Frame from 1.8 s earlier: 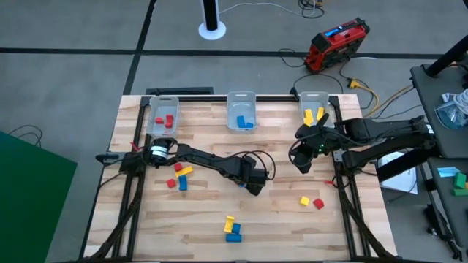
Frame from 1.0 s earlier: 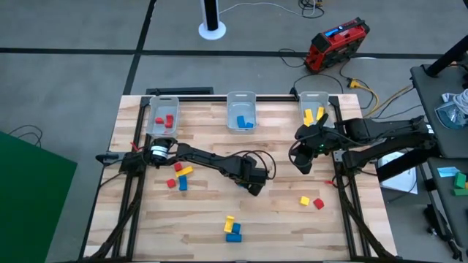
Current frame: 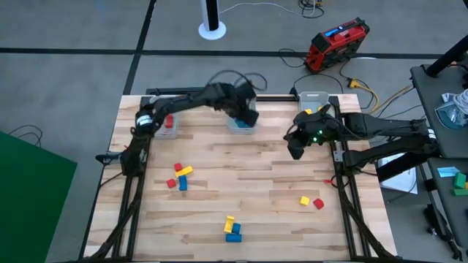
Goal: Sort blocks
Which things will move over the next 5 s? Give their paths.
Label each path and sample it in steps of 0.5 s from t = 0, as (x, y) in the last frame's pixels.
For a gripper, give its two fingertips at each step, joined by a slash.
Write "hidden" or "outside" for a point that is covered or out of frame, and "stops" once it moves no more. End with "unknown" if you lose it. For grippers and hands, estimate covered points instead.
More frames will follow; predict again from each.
left gripper: (236, 113)/(231, 117) (235, 108)/(229, 111) (236, 108)/(229, 111) (240, 108)/(226, 115) (242, 122)/(227, 130) (234, 148)/(219, 157) (224, 178)/(209, 187) (220, 198)/(206, 209) (223, 203)/(214, 216) (227, 209)/(221, 221) (232, 216)/(227, 228)
right gripper: (298, 137)/(311, 146) (297, 131)/(310, 139) (297, 129)/(309, 137) (298, 131)/(310, 139) (301, 134)/(314, 142) (301, 134)/(314, 142) (300, 134)/(313, 142) (299, 137)/(311, 147) (297, 146)/(308, 156) (293, 150)/(302, 162) (291, 150)/(300, 162)

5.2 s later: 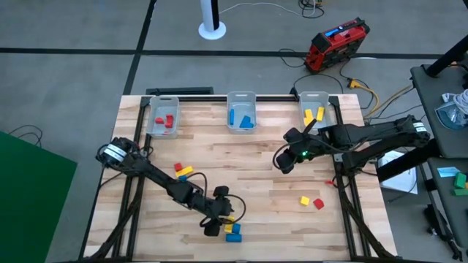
yellow arch block: (229, 224) (229, 225) (232, 206) (236, 188) (246, 168) (256, 163) (262, 163) (263, 164) (269, 148) (294, 128) (309, 117)
left gripper: (233, 217)/(227, 227) (231, 221)/(228, 226) (233, 202)/(231, 207) (236, 182)/(235, 188) (245, 158)/(245, 164) (256, 154)/(257, 160) (262, 154)/(262, 159) (264, 153)/(265, 161) (257, 141)/(261, 153) (243, 145)/(248, 156) (224, 157)/(221, 169)
right gripper: (291, 150)/(300, 162) (291, 150)/(300, 162) (281, 156)/(285, 163) (272, 161)/(272, 164) (264, 162)/(265, 165) (262, 161)/(260, 168) (262, 161)/(259, 168) (260, 161)/(260, 164) (268, 145)/(268, 148) (292, 123)/(295, 126) (307, 111)/(312, 113)

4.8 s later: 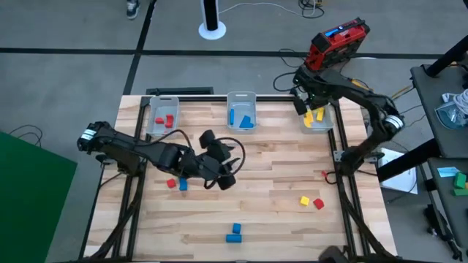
yellow arch block: (309, 117) (311, 117) (316, 121) (321, 124) stops
left gripper: (235, 147)/(240, 159) (207, 172)/(194, 185) (201, 165)/(188, 177) (191, 155)/(181, 166) (183, 156)/(178, 167) (181, 159)/(177, 169) (181, 160)/(177, 168) (181, 160)/(177, 167) (178, 153)/(176, 159) (170, 122)/(167, 129) (174, 126)/(168, 133)
right gripper: (306, 110)/(311, 113) (308, 113)/(313, 114) (304, 111)/(317, 109) (302, 108)/(314, 111) (297, 113)/(308, 121) (287, 121)/(298, 129) stops

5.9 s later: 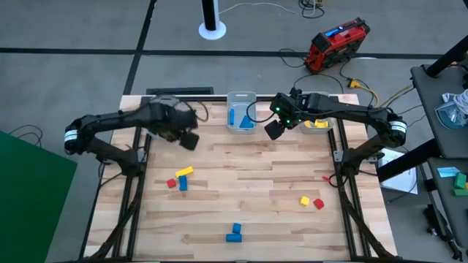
short blue block: (236, 229) (236, 229) (236, 229) (236, 229) (236, 229) (236, 229) (236, 229) (236, 228) (236, 227) (234, 216) (233, 210)
left gripper: (180, 132)/(170, 142) (181, 160)/(168, 169) (184, 168)/(171, 177) (189, 170)/(178, 180) (194, 171)/(187, 183) (197, 180)/(191, 193) (196, 181)/(193, 194) (195, 180)/(192, 194) (194, 179)/(192, 193) (194, 179)/(192, 193) (197, 176)/(198, 187)
right gripper: (286, 121)/(297, 129) (282, 128)/(294, 136) (281, 145)/(292, 155) (282, 166)/(291, 177) (278, 187)/(285, 199) (254, 204)/(259, 215) (238, 216)/(244, 227) (236, 219)/(241, 230) (236, 222)/(240, 230) (234, 211)/(237, 218) (234, 204)/(237, 214)

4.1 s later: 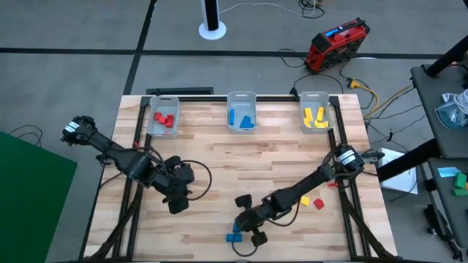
short blue block: (236, 227) (234, 213) (233, 210) hidden hidden hidden hidden (231, 180) hidden hidden (240, 116)
left gripper: (194, 179)/(192, 193) (194, 179)/(192, 193) (198, 175)/(200, 185) (199, 174)/(203, 183) (200, 173)/(204, 183) (201, 173)/(204, 182) (201, 170)/(205, 180) (201, 167)/(204, 177) (197, 162)/(200, 172) (193, 160)/(197, 169) (190, 160)/(195, 170)
right gripper: (236, 222)/(240, 230) (234, 208)/(237, 216) (234, 204)/(237, 215) (234, 204)/(236, 216) (233, 205)/(234, 216) (232, 206)/(233, 216) (232, 200)/(232, 208) (232, 162)/(234, 169) (239, 114)/(242, 120) (239, 104)/(246, 110) (243, 107)/(254, 114)

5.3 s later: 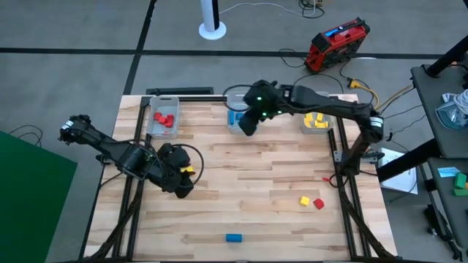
long yellow block: (184, 172) (184, 172) hidden hidden (184, 172) (184, 172) (184, 172) (185, 171) (192, 168) (215, 155) (223, 143)
left gripper: (191, 164)/(195, 174) (187, 170)/(178, 181) (190, 173)/(176, 184) (194, 172)/(181, 182) (199, 166)/(186, 175) (199, 163)/(190, 173) (191, 165)/(189, 176) (188, 167)/(189, 174) (194, 164)/(196, 171) (216, 151)/(217, 158) (224, 136)/(225, 146)
right gripper: (252, 113)/(263, 121) (270, 115)/(282, 123) (278, 121)/(290, 129) (279, 126)/(291, 134) (280, 130)/(293, 138) (281, 135)/(295, 143) (281, 136)/(294, 144) (280, 136)/(293, 144) (280, 136)/(293, 144) (275, 136)/(286, 145) (255, 135)/(259, 145)

